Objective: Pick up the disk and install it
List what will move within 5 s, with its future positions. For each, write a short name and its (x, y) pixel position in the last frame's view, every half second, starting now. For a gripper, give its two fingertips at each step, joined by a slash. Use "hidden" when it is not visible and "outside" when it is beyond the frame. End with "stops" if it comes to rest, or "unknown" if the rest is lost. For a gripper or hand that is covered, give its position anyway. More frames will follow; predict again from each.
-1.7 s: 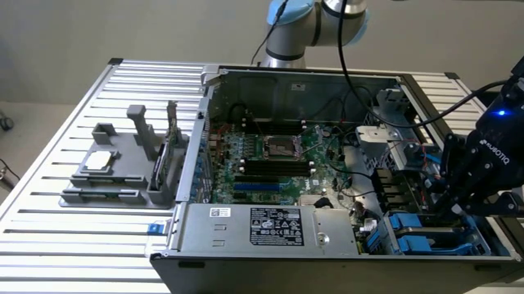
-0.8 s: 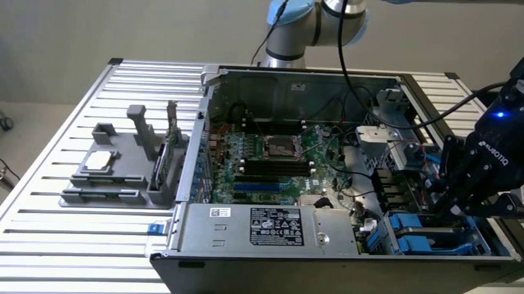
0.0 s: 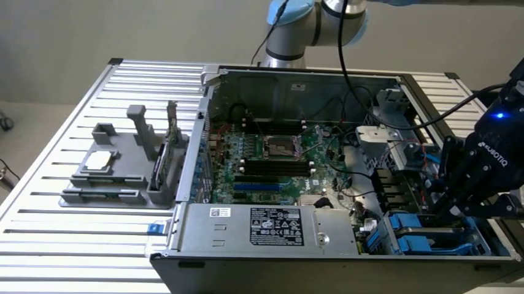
gripper: (436, 221)/(433, 217) (435, 221)/(433, 217) (437, 221)/(434, 216) (443, 218)/(438, 209) (443, 219)/(437, 210) (438, 222)/(433, 212) (429, 222)/(423, 213) (419, 217)/(415, 208) (415, 214)/(411, 204) stops

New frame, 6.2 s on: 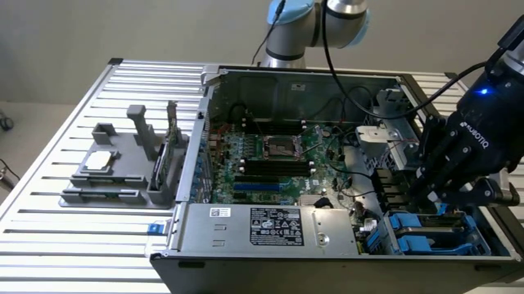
gripper: (415, 209)/(411, 200) (419, 202)/(414, 193) (424, 201)/(419, 192) (427, 200)/(422, 191) (429, 197)/(424, 188) (431, 197)/(426, 189) (432, 197)/(427, 188) (431, 194)/(426, 186) (435, 194)/(430, 186) stops

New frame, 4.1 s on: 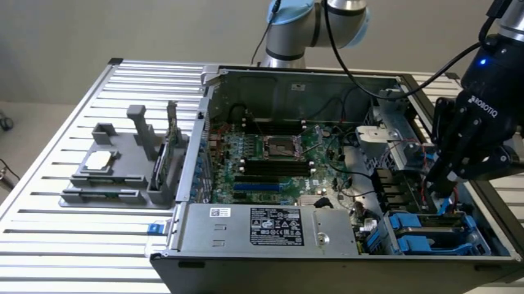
gripper: (435, 194)/(430, 186) (436, 195)/(430, 187) (437, 198)/(432, 189) (438, 199)/(432, 190) (436, 200)/(431, 192) (435, 201)/(430, 193) (435, 202)/(430, 193) (434, 200)/(431, 196) (435, 201)/(432, 197) (436, 205)/(433, 201) (436, 208)/(433, 204)

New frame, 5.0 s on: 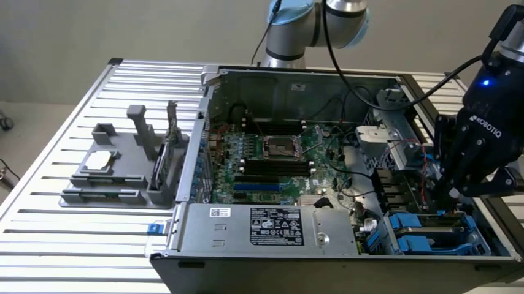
gripper: (436, 208)/(433, 204) (434, 208)/(431, 204) (431, 208)/(429, 204) (430, 209)/(427, 205) (430, 211)/(428, 207) (431, 212)/(429, 208) (433, 215)/(430, 211) stops

